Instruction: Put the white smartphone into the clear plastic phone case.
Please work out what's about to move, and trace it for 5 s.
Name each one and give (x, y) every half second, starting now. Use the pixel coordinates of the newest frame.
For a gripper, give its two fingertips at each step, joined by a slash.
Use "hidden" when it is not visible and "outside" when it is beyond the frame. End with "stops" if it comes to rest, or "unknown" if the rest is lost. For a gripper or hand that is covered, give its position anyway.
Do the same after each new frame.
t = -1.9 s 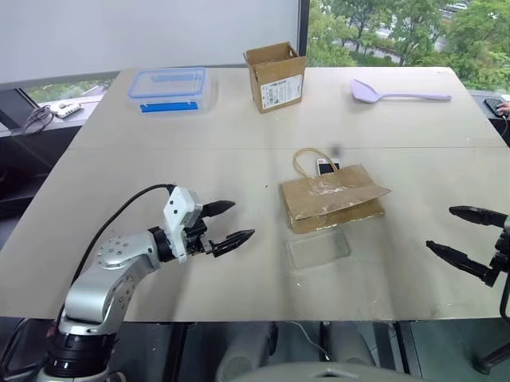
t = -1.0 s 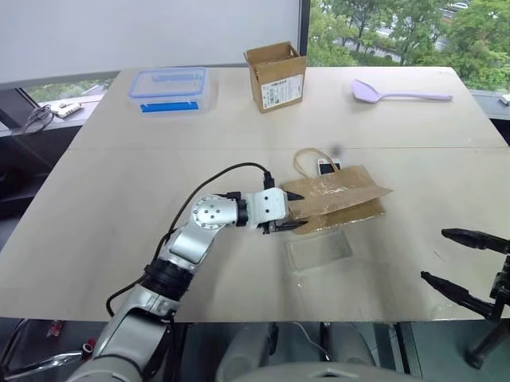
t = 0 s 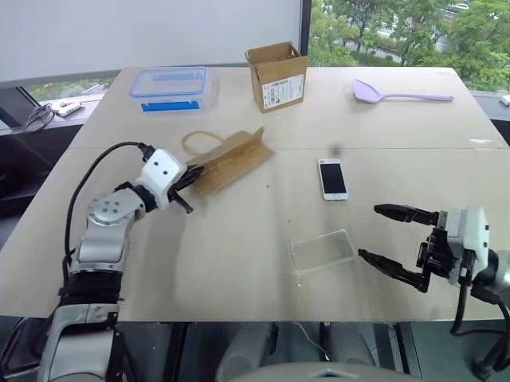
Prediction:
brown paper bag: (230, 162) (218, 165) (218, 165) (218, 165) (218, 165) (218, 165) (218, 165) (218, 165) (218, 165) (216, 165) (206, 167)
clear plastic phone case: (320, 249) (320, 249) (320, 249) (318, 234) (319, 246) (320, 250) (312, 245) (290, 207) (294, 208) (295, 211) (287, 212)
left gripper: (202, 166)/(204, 169) (218, 181)/(235, 205) (308, 219)/(317, 251) (308, 226)/(310, 235) (307, 225)/(309, 229) (306, 228)/(306, 249) (302, 231)/(303, 234) (277, 200)/(279, 203) (285, 193)/(286, 197) (284, 189)/(286, 210) (264, 181)/(273, 210)
right gripper: (374, 208)/(358, 251) (375, 219)/(359, 260) (398, 232)/(380, 275) (407, 233)/(387, 276) (402, 229)/(381, 270) (401, 236)/(382, 278) (402, 238)/(384, 283) (387, 227)/(368, 268) (378, 219)/(356, 254) (373, 190)/(347, 214) (342, 170)/(323, 192)

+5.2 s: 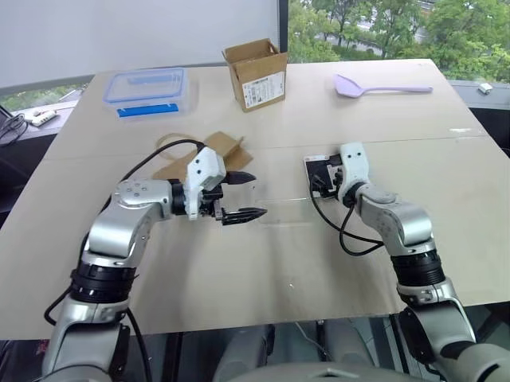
white smartphone: (320, 176) (318, 176) (321, 181) (317, 189) (308, 199) (300, 209) (298, 211) (299, 211) (301, 214) stops
left gripper: (257, 177)/(268, 210) (254, 181)/(266, 213) (253, 178)/(267, 210) (245, 188)/(260, 219) (235, 199)/(250, 229) (225, 209)/(241, 240) (223, 208)/(239, 238) (225, 208)/(240, 238) (227, 209)/(242, 239) (238, 213)/(248, 233) (248, 217)/(253, 227)
right gripper: (330, 162)/(313, 184) (328, 174)/(307, 179) (329, 177)/(312, 189) (326, 182)/(313, 199) (319, 191)/(312, 211) (313, 199)/(311, 222) (311, 200)/(309, 224) (310, 200)/(308, 224) (312, 202)/(310, 227) (302, 205)/(300, 222) (292, 208)/(291, 217)

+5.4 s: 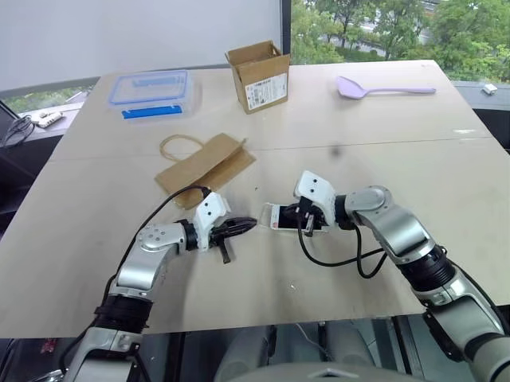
white smartphone: (299, 218) (303, 218) (308, 218) (313, 217) (310, 217) (307, 217) (305, 216) (307, 216) (305, 217) (308, 219) (310, 219)
clear plastic phone case: (289, 216) (293, 216) (298, 216) (304, 216) stops
left gripper: (257, 220)/(257, 223) (260, 220)/(261, 223) (265, 221)/(266, 224) (270, 221)/(271, 224) (272, 220)/(272, 223) (273, 219)/(274, 222) (274, 225)/(275, 228) (254, 210)/(255, 213) (255, 209)/(256, 213) (271, 214)/(272, 217) (270, 211)/(270, 214)
right gripper: (284, 210)/(283, 213) (304, 209)/(303, 212) (329, 207)/(327, 210) (354, 205)/(352, 208) (348, 218)/(347, 221) (335, 227)/(335, 230) (340, 204)/(339, 207) (288, 207)/(287, 210) (280, 208)/(279, 211) (293, 194)/(292, 198) (342, 217)/(341, 220)

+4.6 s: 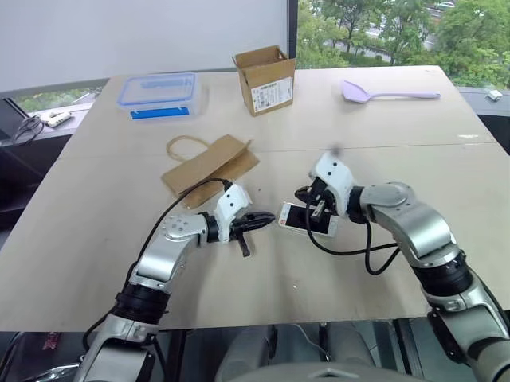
white smartphone: (308, 219) (310, 219) (302, 215) (297, 214) stops
clear plastic phone case: (305, 219) (306, 219) (300, 216) (296, 216) stops
left gripper: (274, 215)/(275, 218) (269, 210)/(269, 213) (271, 212)/(272, 216) (267, 211)/(267, 215) (269, 200)/(270, 203) (284, 210)/(285, 214) stops
right gripper: (296, 192)/(295, 195) (354, 223)/(353, 226) (331, 220)/(331, 224) (330, 216)/(329, 219) (338, 210)/(338, 213) (327, 208)/(326, 211) (321, 214)/(321, 217) (316, 219)/(315, 223) (312, 217)/(311, 221) (322, 198)/(321, 202) (322, 198)/(321, 201)

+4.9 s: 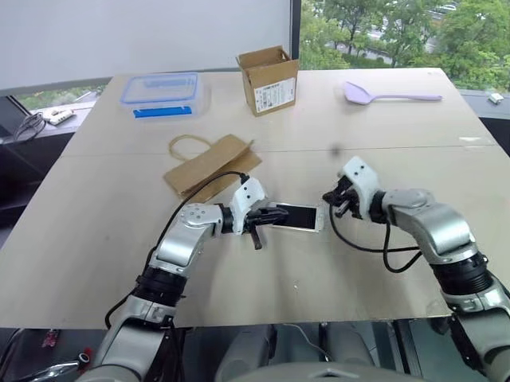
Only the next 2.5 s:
brown paper bag: (213, 169) (213, 169) (215, 170) (215, 174) (214, 179) (214, 181)
white smartphone: (295, 216) (295, 216) (296, 218) (294, 221) (292, 223) (290, 226)
clear plastic phone case: (295, 217) (295, 217) (296, 219) (294, 222) (292, 224) (290, 227)
left gripper: (288, 212)/(288, 215) (286, 213)/(287, 216) (286, 214)/(287, 217) (285, 218)/(285, 221) (285, 221)/(285, 225) (284, 223)/(284, 226)
right gripper: (324, 196)/(323, 199) (316, 208)/(315, 211) (316, 209)/(316, 213) (313, 212)/(312, 215) (310, 213)/(310, 217) (308, 216)/(308, 220)

